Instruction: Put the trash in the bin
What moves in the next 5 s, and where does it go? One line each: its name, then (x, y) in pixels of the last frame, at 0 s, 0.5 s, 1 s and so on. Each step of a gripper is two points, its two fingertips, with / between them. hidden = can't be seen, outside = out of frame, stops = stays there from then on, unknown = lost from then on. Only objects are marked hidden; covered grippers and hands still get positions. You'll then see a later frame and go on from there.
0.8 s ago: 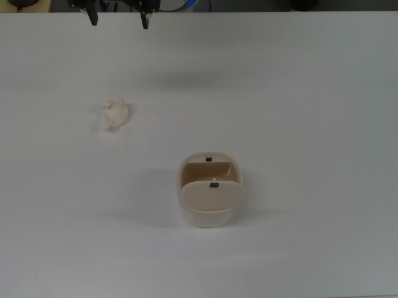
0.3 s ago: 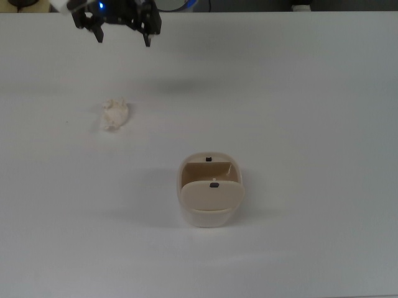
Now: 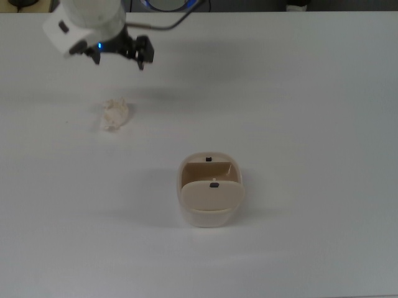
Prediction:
crumpled white tissue: (116, 114) (115, 115) (116, 115) (113, 117) (130, 125) (179, 151) (204, 176) (203, 183) stops
gripper: (100, 62)/(141, 67) (101, 97)/(128, 101) (112, 105)/(124, 107) (116, 109)/(117, 109) (122, 105)/(123, 105) (189, 132)/(191, 132) (194, 159)/(212, 156) (138, 95)/(179, 92) (87, 27)/(135, 33) (83, 15)/(133, 20) (88, 15)/(138, 20)

